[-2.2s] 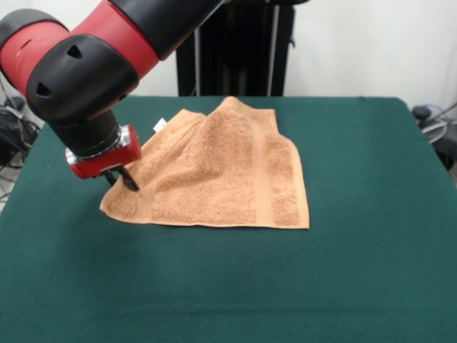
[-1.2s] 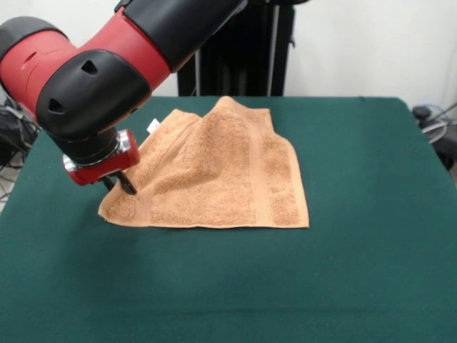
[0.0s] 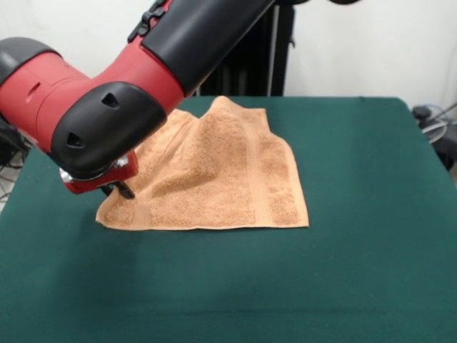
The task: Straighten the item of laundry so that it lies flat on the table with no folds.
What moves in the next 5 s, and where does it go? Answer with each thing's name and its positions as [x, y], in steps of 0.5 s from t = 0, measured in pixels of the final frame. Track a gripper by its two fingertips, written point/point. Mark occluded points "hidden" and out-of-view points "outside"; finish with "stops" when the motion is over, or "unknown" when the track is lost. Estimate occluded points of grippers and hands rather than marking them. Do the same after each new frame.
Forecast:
orange towel: [208, 172] [206, 173] [203, 175] [200, 176] [198, 179] [197, 182] [197, 186] [197, 189] [197, 190] [199, 194] [201, 202]
robot gripper: [119, 202]/[131, 197] [118, 205]/[130, 200] [115, 210]/[127, 206] [114, 214]/[125, 210] [114, 219]/[125, 215] [115, 227]/[127, 223] [118, 236]/[129, 232] [120, 241]/[131, 237] [121, 244]/[133, 240] [126, 254]/[138, 249] [147, 268]/[160, 263]

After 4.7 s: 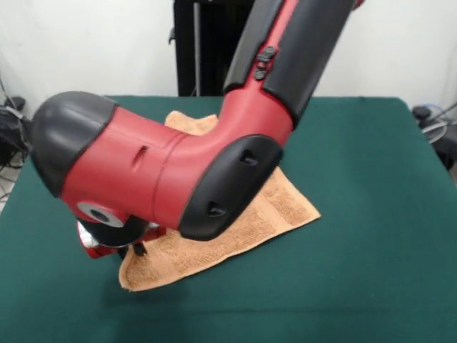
orange towel: [199, 197] [202, 205] [206, 209] [206, 210] [207, 210] [209, 209] [211, 207] [213, 207] [214, 207] stops
robot gripper: [129, 259]/[141, 254] [160, 274]/[173, 268] [186, 279]/[201, 272] [190, 279]/[205, 272] [195, 279]/[210, 271] [202, 275]/[217, 266] [211, 266]/[225, 258] [226, 265]/[239, 257] [230, 266]/[243, 258] [232, 268]/[245, 260] [239, 272]/[251, 264]

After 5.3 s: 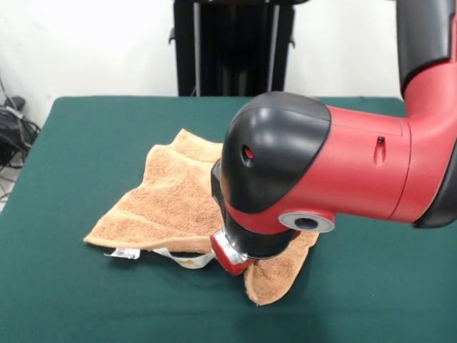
orange towel: [215, 212] [216, 213] [220, 215] [224, 216] [228, 219] [232, 221] [234, 224] [236, 227] stops
robot gripper: [243, 275]/[256, 267] [248, 276]/[261, 267] [262, 275]/[273, 266] [274, 274]/[284, 265] [289, 273]/[298, 263] [297, 274]/[307, 265] [298, 278]/[311, 266] [289, 287]/[311, 262] [296, 289]/[318, 264] [306, 289]/[328, 263] [330, 286]/[355, 262]

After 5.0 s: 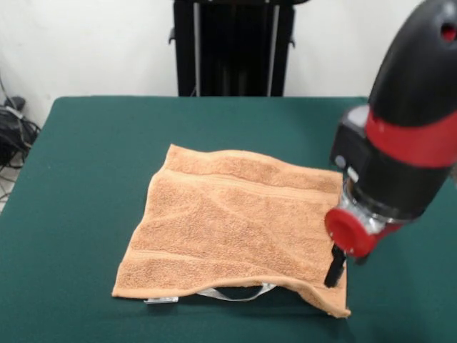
robot gripper: [330, 286]/[355, 262] [318, 256]/[345, 234] [275, 247]/[302, 229] [243, 255]/[273, 242] [234, 269]/[266, 256] [230, 283]/[263, 271] [231, 294]/[264, 285] [237, 302]/[266, 295] [238, 307]/[261, 300] [224, 311]/[246, 302] [208, 318]/[235, 310]

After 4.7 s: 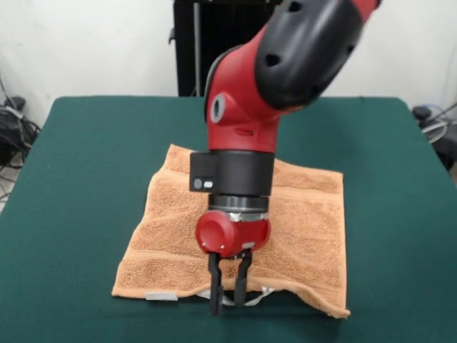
robot gripper: [216, 314]/[239, 305] [203, 320]/[232, 313] [193, 299]/[218, 289] [175, 289]/[213, 285] [166, 286]/[206, 282] [168, 281]/[207, 277] [179, 256]/[219, 250] [183, 200]/[225, 193] [148, 139]/[196, 133] [144, 129]/[192, 124] [153, 131]/[199, 127]

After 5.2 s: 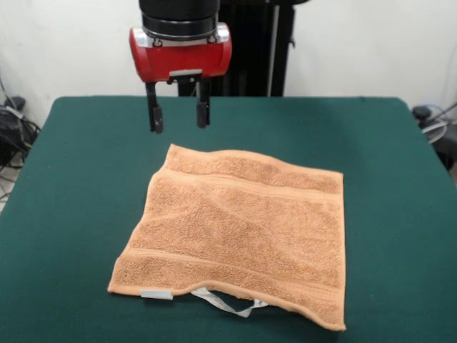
robot gripper: [156, 132]/[203, 128] [157, 138]/[202, 133] [157, 139]/[202, 134] [155, 139]/[201, 136] [147, 140]/[193, 140] [146, 140]/[192, 144] [163, 139]/[206, 143] [176, 144]/[218, 146] [185, 153]/[224, 152] [190, 160]/[227, 159] [204, 174]/[239, 172]

